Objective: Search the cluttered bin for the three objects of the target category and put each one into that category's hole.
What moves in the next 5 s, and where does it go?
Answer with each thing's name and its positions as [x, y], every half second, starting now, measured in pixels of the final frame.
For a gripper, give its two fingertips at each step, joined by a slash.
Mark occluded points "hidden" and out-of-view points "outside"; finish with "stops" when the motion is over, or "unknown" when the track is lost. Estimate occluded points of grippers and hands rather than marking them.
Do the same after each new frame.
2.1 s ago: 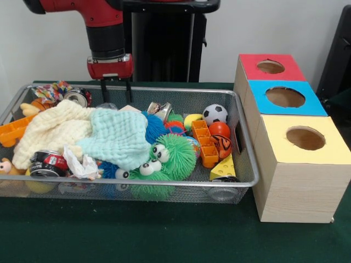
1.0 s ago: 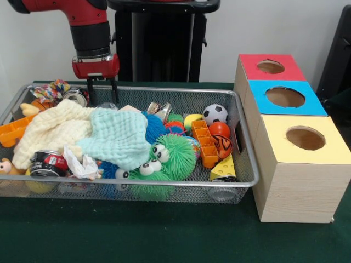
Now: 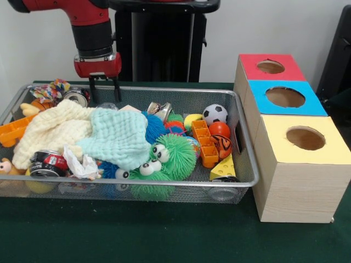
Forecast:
crushed red and black soda can: [77, 98] [77, 98] [77, 98] [77, 98] [75, 98] [74, 98] [80, 99] stops
gripper: [114, 102]/[97, 103] [121, 101]/[105, 102] [121, 101]/[104, 102] [114, 104]/[98, 105] [108, 109]/[91, 110] [107, 110]/[90, 111] [114, 111]/[97, 112] [119, 112]/[102, 113] [117, 112]/[100, 113] stops

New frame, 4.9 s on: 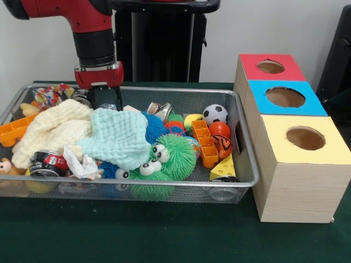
gripper: [115, 114]/[98, 115] [115, 114]/[98, 115] [112, 114]/[102, 115] [106, 115]/[106, 115] [105, 115]/[105, 115] [94, 106]/[94, 106] [97, 92]/[97, 92] [110, 93]/[97, 93] [118, 94]/[101, 95] [117, 94]/[100, 95] [115, 96]/[99, 97]

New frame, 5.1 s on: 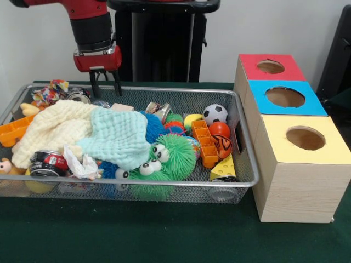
gripper: [115, 96]/[99, 97] [114, 97]/[98, 98] [113, 98]/[98, 100] [113, 98]/[98, 100] [113, 98]/[98, 100] [112, 95]/[96, 97] [112, 93]/[95, 95] [125, 93]/[109, 95] [124, 94]/[107, 96] [113, 96]/[97, 97] [101, 98]/[84, 98]

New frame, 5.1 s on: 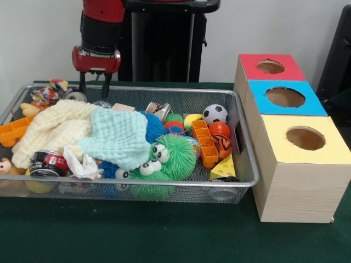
crushed red and black soda can: [75, 98] [70, 94] [65, 90] [59, 87] [54, 86] [50, 88] [46, 90] [43, 91] [41, 94] stops
crumpled multicolored wrapper: [50, 91] [47, 91] [45, 91] [42, 91] [40, 91] [39, 92] [39, 92] [39, 89] [43, 87] stops
gripper: [99, 97]/[83, 97] [89, 91]/[73, 89] [77, 85]/[61, 82] [75, 86]/[58, 82] [68, 87]/[51, 83] [63, 89]/[49, 86] [56, 88]/[56, 88] [58, 86]/[57, 86] [67, 87]/[49, 83] [72, 89]/[54, 86] [74, 89]/[56, 86]

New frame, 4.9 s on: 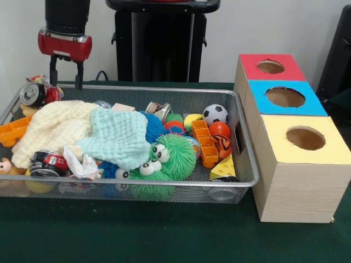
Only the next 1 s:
gripper: [72, 89]/[54, 86] [100, 92]/[81, 89] [131, 94]/[113, 93]

